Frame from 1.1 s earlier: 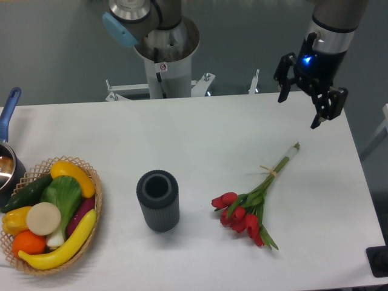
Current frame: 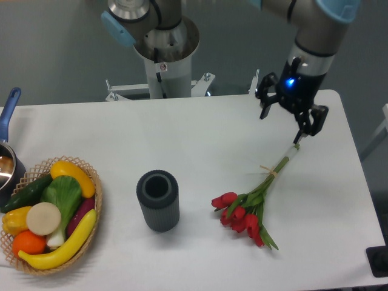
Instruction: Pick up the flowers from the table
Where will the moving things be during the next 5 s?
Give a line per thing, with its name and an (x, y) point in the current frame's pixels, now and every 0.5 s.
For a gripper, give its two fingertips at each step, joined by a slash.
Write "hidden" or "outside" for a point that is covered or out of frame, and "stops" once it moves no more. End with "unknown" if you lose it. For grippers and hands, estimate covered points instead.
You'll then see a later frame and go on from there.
bouquet of red tulips: (255, 198) (255, 198) (255, 198) (255, 198) (255, 198) (255, 198) (255, 198) (254, 197) (255, 197) (258, 194) (249, 187)
gripper: (297, 139)/(266, 117) (273, 163)/(242, 142) (268, 186)/(239, 166) (266, 195)/(238, 176) (269, 200)/(242, 181) (270, 202)/(244, 182) (266, 200)/(241, 181) (260, 201)/(243, 188) (262, 203)/(250, 195) (266, 197)/(256, 191) (257, 192)/(244, 186)

